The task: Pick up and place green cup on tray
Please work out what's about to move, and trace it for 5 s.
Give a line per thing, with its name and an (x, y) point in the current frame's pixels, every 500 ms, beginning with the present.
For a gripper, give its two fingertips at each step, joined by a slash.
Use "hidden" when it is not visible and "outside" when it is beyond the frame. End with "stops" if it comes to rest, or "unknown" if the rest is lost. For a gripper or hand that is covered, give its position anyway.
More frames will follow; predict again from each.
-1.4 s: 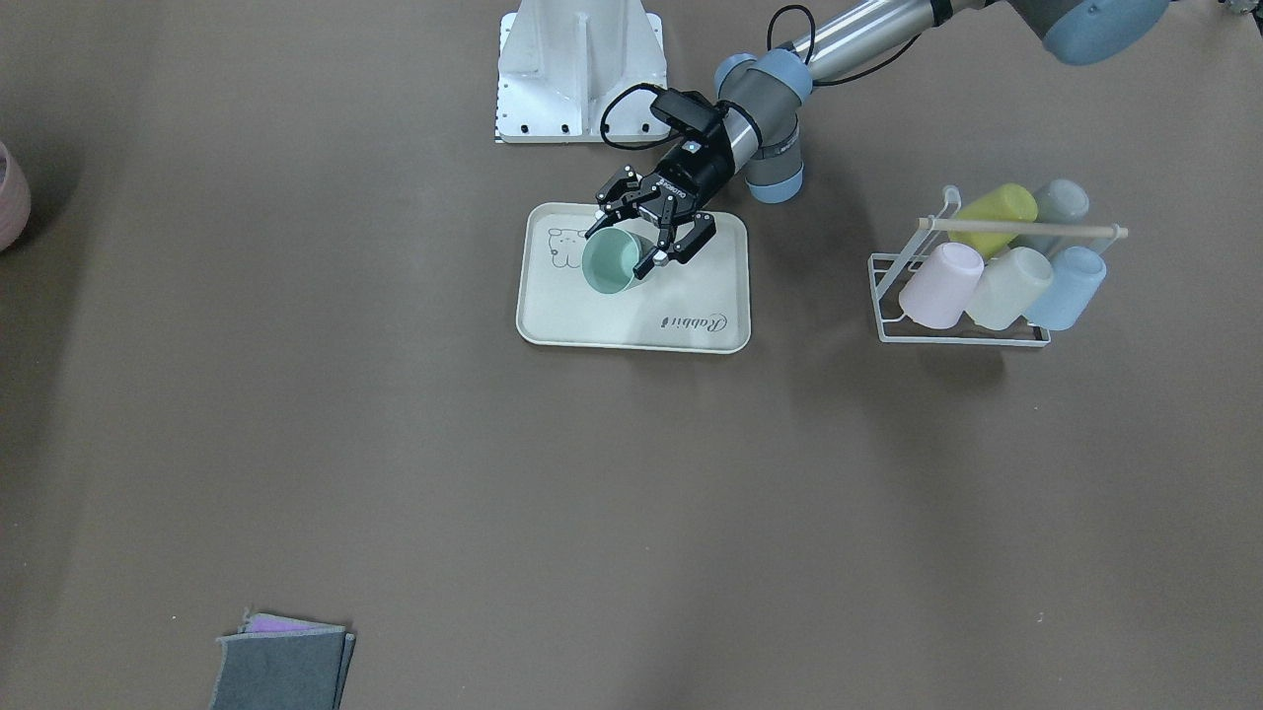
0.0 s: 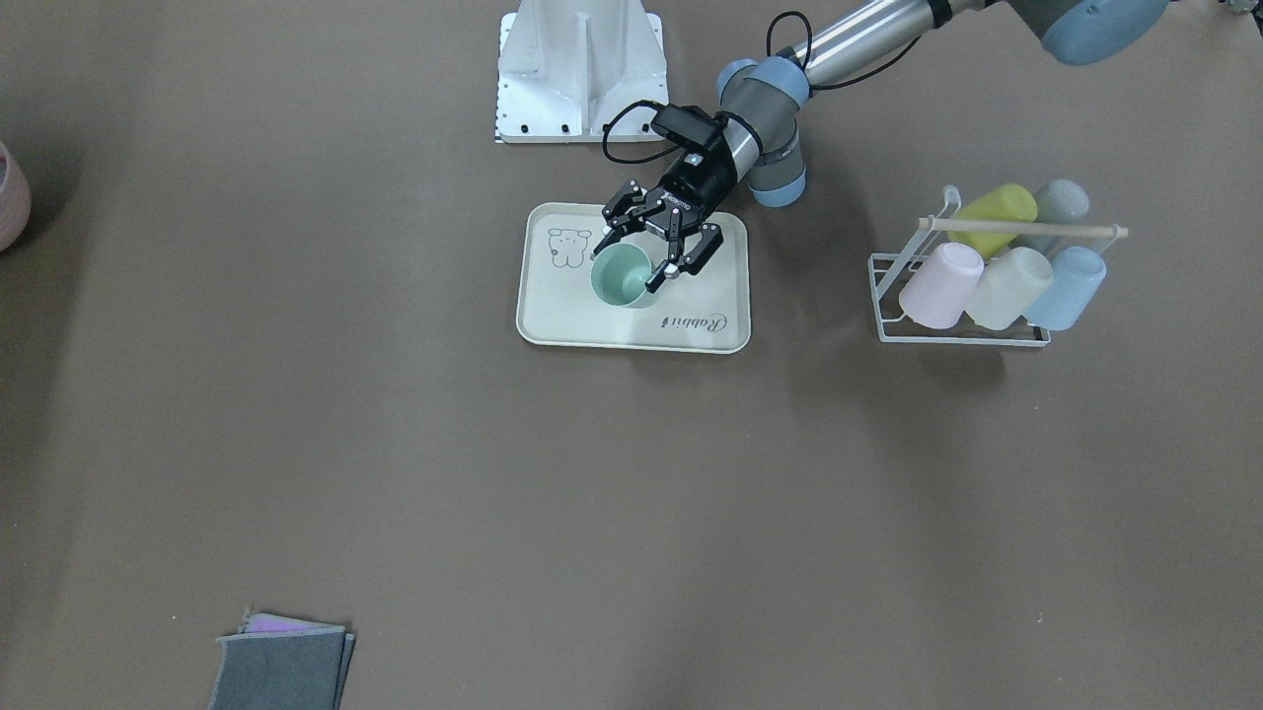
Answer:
green cup: (624, 274) (618, 300) stops
robot's left gripper: (645, 289)/(599, 261) (647, 290)/(599, 261) (647, 289)/(598, 260) (660, 292)/(605, 261) (671, 284)/(610, 250) (718, 293)/(647, 252) (938, 352)/(846, 306) (1120, 345)/(1030, 311) (1245, 301)/(1165, 285) outside outside

